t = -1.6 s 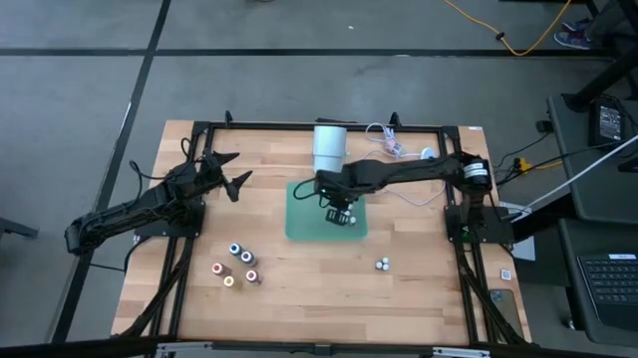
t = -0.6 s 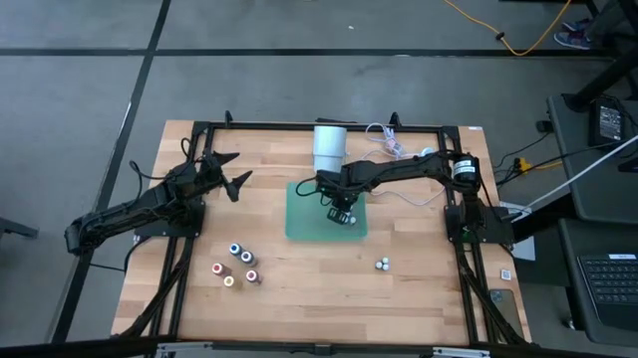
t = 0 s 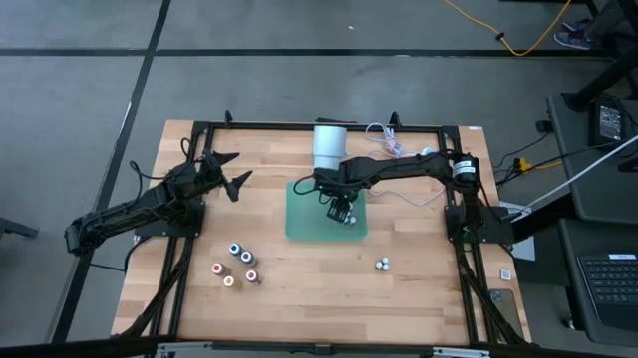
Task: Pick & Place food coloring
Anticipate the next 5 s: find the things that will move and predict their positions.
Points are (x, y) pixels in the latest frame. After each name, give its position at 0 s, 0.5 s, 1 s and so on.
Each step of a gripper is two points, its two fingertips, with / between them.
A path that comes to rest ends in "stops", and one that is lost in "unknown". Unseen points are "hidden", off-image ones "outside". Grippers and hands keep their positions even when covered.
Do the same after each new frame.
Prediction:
robot's right gripper: (340, 206)/(344, 195) (326, 217)/(334, 203) (346, 261)/(347, 243) (382, 272)/(380, 254) (380, 273)/(378, 256) (377, 271)/(375, 254) (376, 269)/(376, 257) (379, 270)/(379, 259) (379, 268)/(379, 260) (376, 267)/(376, 261) (350, 242)/(351, 237)

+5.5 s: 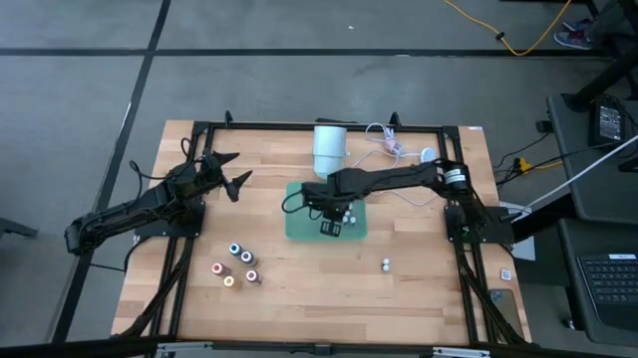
robot's right gripper: (332, 215)/(333, 210) (340, 216)/(341, 212) (340, 218)/(343, 212) (339, 217)/(342, 209) (340, 218)/(345, 208) (366, 244)/(378, 236) (379, 254)/(393, 249) (376, 262)/(390, 258) (377, 265)/(388, 262) (380, 262)/(385, 261) (381, 261)/(384, 259)

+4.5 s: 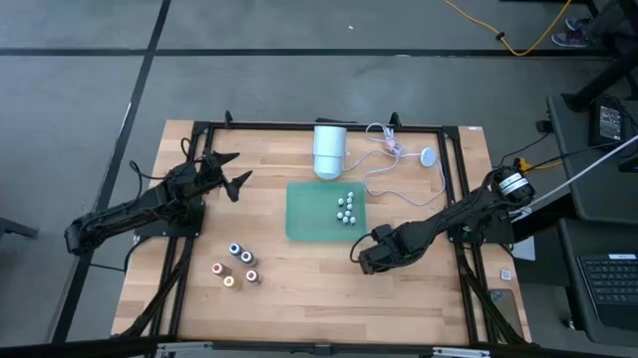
robot's right gripper: (380, 262)/(385, 261) (381, 261)/(384, 259) (371, 243)/(374, 240) (356, 227)/(358, 223) (350, 229)/(353, 225) (351, 229)/(353, 225) (349, 230)/(354, 223) (351, 228)/(356, 221) (363, 253)/(365, 243) (387, 271)/(383, 254) (388, 274)/(384, 258)

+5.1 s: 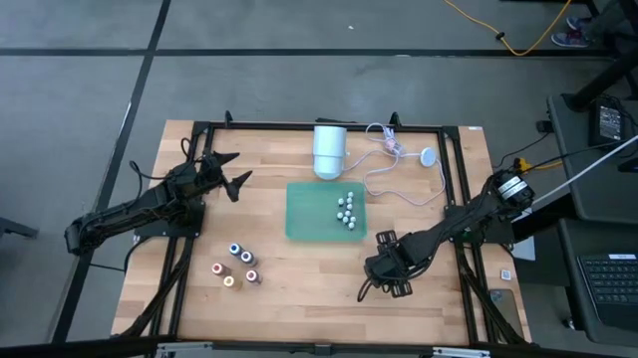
robot's right gripper: (388, 275)/(384, 259) (387, 273)/(384, 261) (386, 269)/(385, 265) (379, 265)/(379, 261) (346, 235)/(346, 231) (341, 225)/(341, 221) (339, 228)/(339, 223) (340, 233)/(341, 223) (334, 223)/(336, 209) (349, 201)/(356, 176) (373, 148)/(390, 126)

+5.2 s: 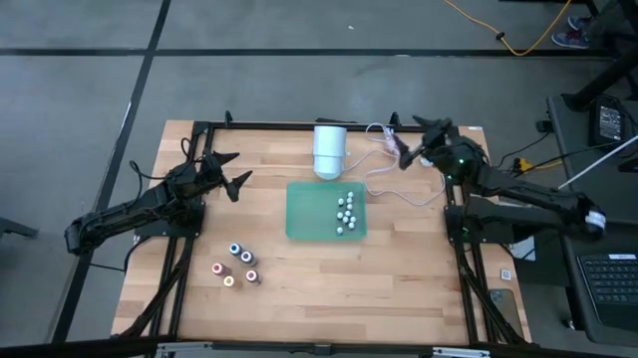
robot's left gripper: (240, 154)/(252, 171) (240, 154)/(252, 171) (240, 154)/(252, 171) (240, 154)/(252, 171) (240, 154)/(252, 171) (240, 154)/(252, 171) (231, 142)/(246, 157) (224, 125)/(241, 140) (233, 147)/(252, 161) (256, 184)/(270, 203) (235, 214)/(253, 230)
robot's right gripper: (390, 134)/(410, 116) (400, 154)/(417, 139) (406, 157)/(423, 145) stops

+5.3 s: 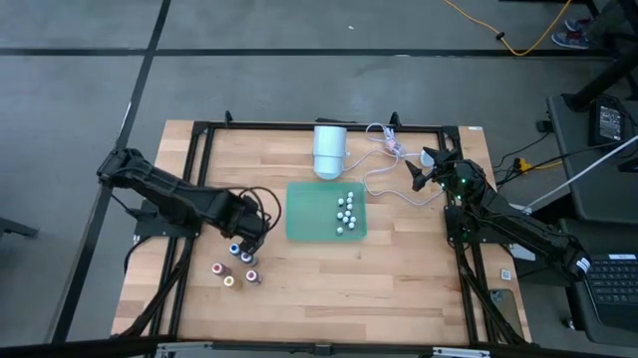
robot's left gripper: (230, 224)/(248, 240) (229, 230)/(245, 247) (230, 228)/(246, 246) (229, 228)/(247, 244) (227, 235)/(245, 243) (230, 242)/(245, 246) (230, 249)/(245, 252) (229, 245)/(243, 248) (232, 246)/(240, 247) (229, 218)/(236, 222) (252, 187)/(257, 192)

